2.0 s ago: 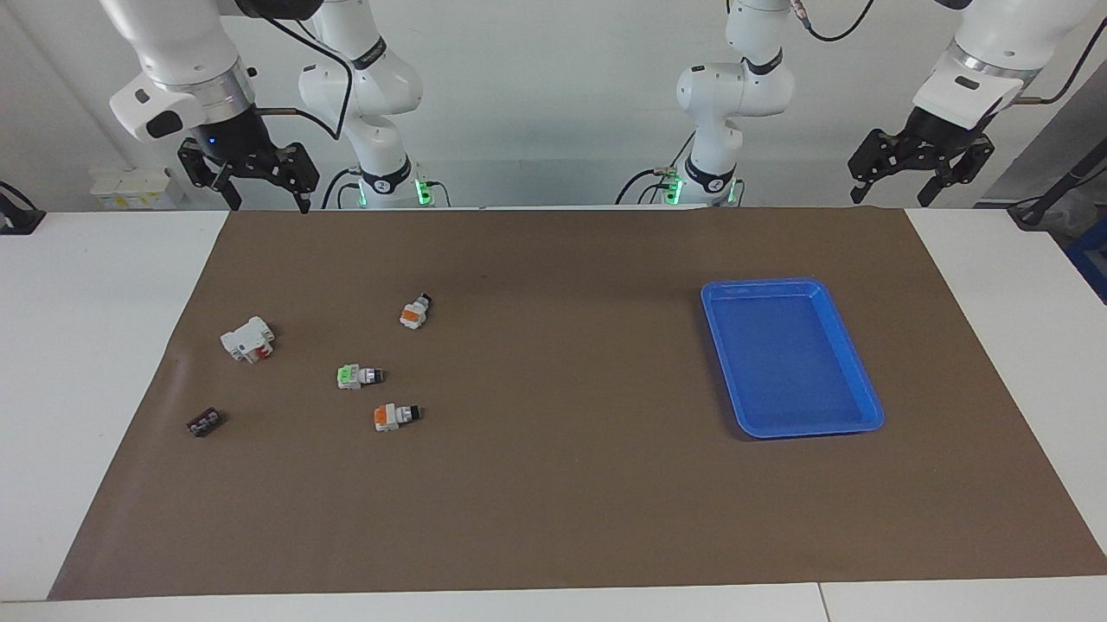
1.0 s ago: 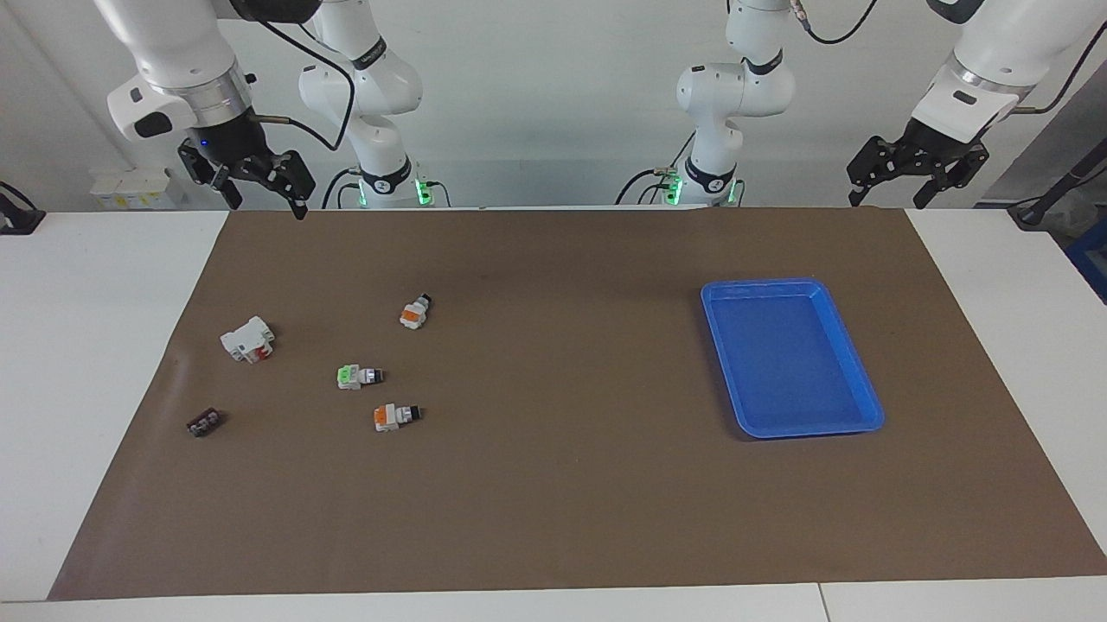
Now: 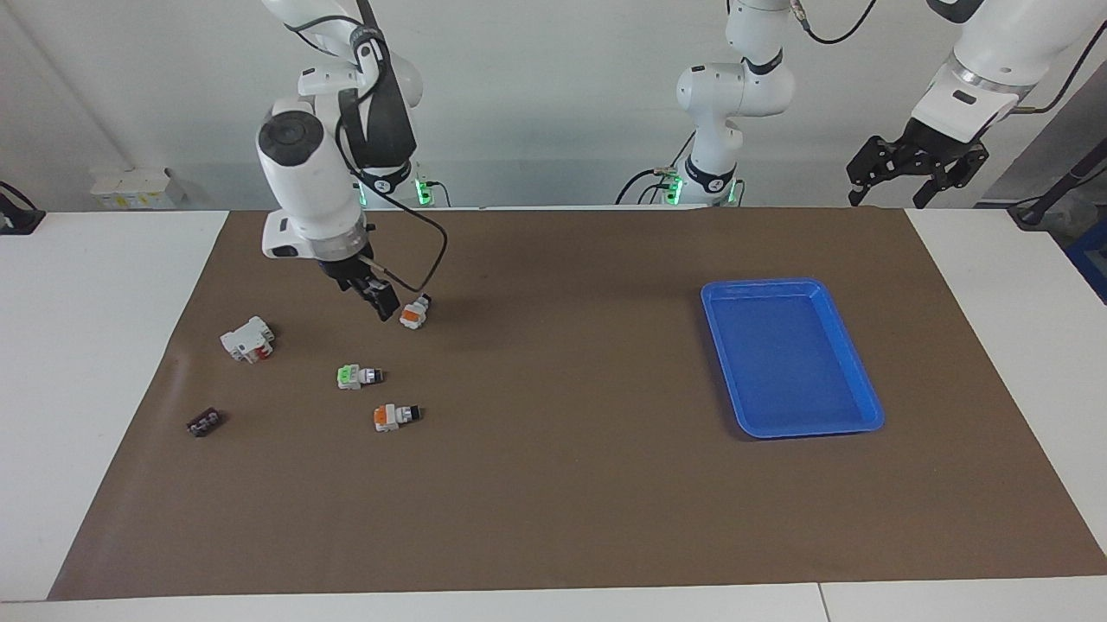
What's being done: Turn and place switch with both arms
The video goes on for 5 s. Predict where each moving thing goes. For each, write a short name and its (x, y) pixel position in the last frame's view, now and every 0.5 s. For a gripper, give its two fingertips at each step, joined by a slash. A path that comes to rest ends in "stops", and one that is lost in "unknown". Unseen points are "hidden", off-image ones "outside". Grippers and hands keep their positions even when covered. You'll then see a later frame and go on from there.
white and orange switch with black knob: (415, 311) (415, 311) (415, 311) (415, 311) (414, 308) (435, 291) (515, 264) (601, 228) (646, 200) stops
robot's left gripper: (859, 200)/(920, 201) (859, 200)/(920, 201) (859, 200)/(920, 201) (852, 199)/(913, 201) (842, 199)/(903, 202) (839, 199)/(901, 202) (815, 198)/(876, 204) (757, 193)/(807, 201) (734, 197)/(757, 192) (705, 209)/(718, 193) (677, 209)/(687, 199)
robot's right gripper: (347, 289)/(385, 316) (383, 298)/(416, 325) (398, 295)/(428, 320) (400, 299)/(430, 322) (410, 310)/(422, 321) (432, 291)/(438, 308) (521, 262)/(520, 285) (608, 226)/(608, 249) (649, 204)/(652, 225) stops

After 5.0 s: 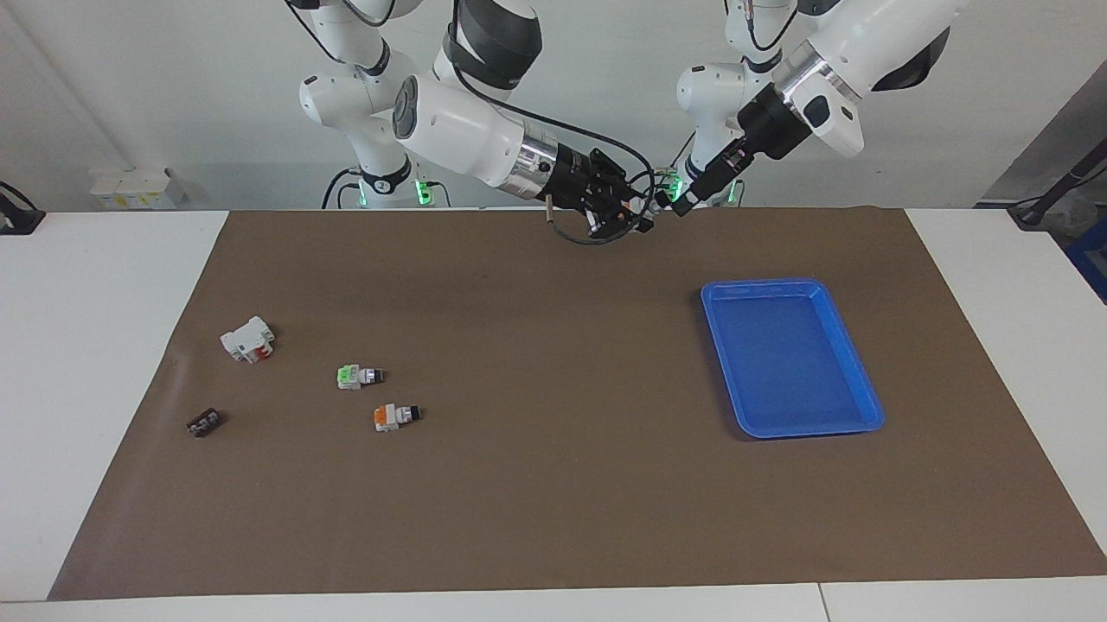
robot's left gripper: (679, 209)/(689, 199) (668, 200)/(674, 196) (664, 199)/(670, 194) (663, 196)/(667, 194) (662, 194)/(666, 192) (663, 193)/(665, 192) (664, 191)/(667, 191) (664, 189)/(668, 191) (667, 182)/(671, 186) stops

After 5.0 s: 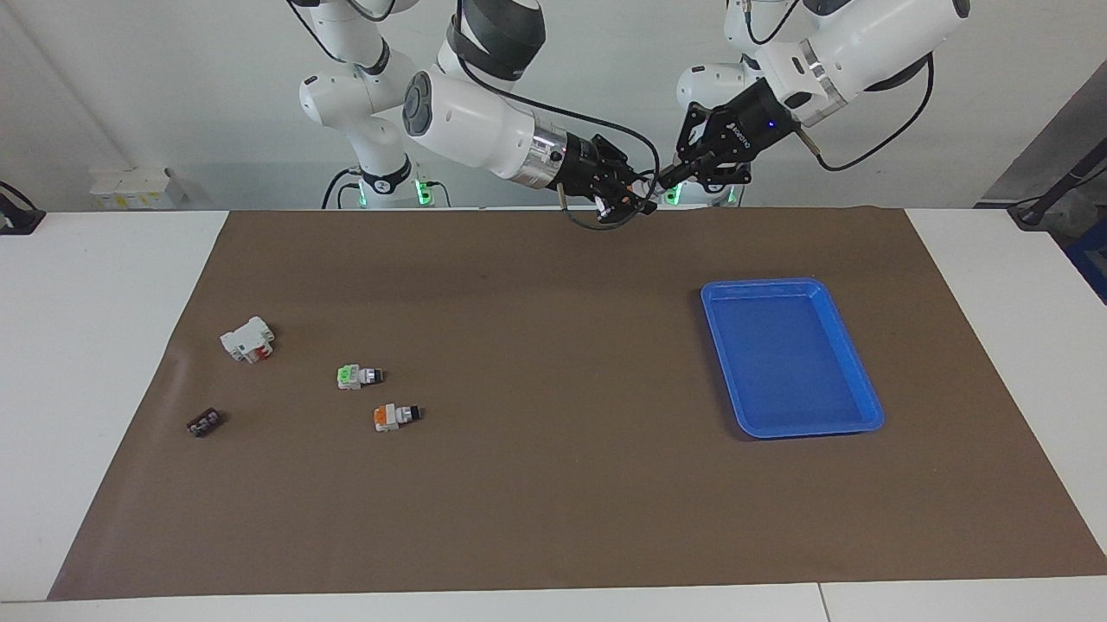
white and orange switch with black knob: (650, 188) (649, 187) (649, 185) (649, 185) (649, 185) (650, 189) (688, 238) (736, 276) (761, 306) (762, 318) (759, 320)
robot's left gripper: (666, 177)/(671, 181) (665, 176)/(669, 181) (665, 172)/(669, 177) (665, 172)/(669, 178) (665, 172)/(669, 178) (672, 170)/(676, 175) (706, 220)/(710, 224) (745, 260)/(750, 263) (776, 294)/(780, 297) (764, 303)/(775, 312) (756, 268)/(801, 291)
robot's right gripper: (649, 187)/(654, 208) (648, 187)/(653, 207) (648, 183)/(653, 204) (648, 184)/(653, 204) (648, 184)/(653, 204) (612, 171)/(624, 214) (562, 185)/(580, 220) (476, 246)/(508, 267) (329, 290)/(377, 304) (250, 264)/(312, 273) (243, 226)/(307, 234)

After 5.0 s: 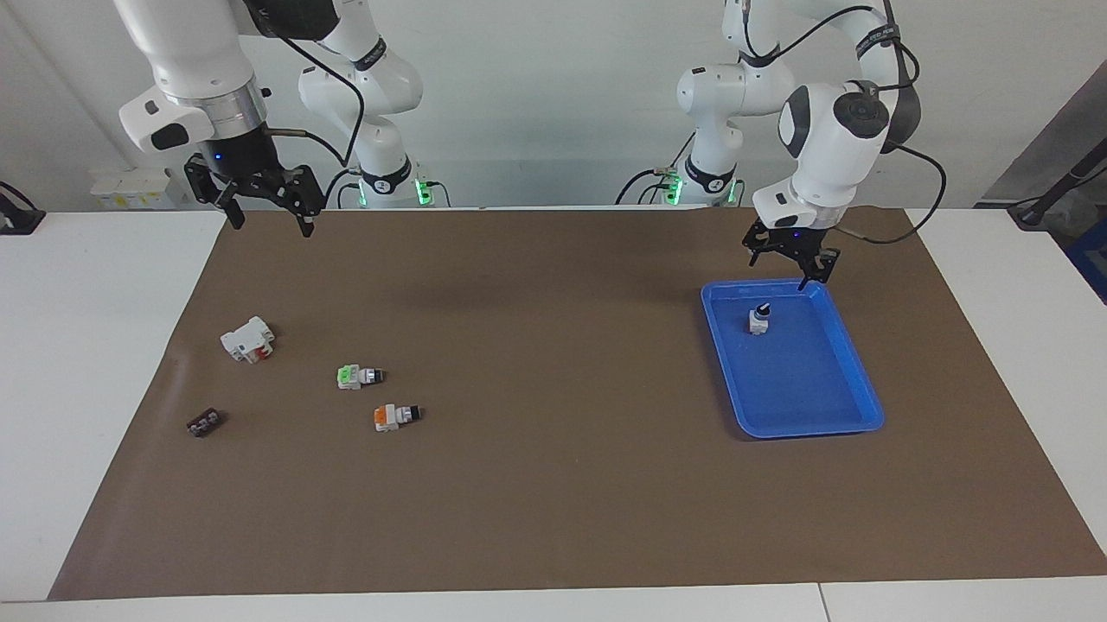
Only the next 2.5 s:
robot's left gripper: (756, 265)/(802, 287) (786, 247)/(841, 255) (830, 214)/(895, 221) (838, 191)/(901, 195) (832, 186)/(893, 190) (831, 189)/(892, 193)

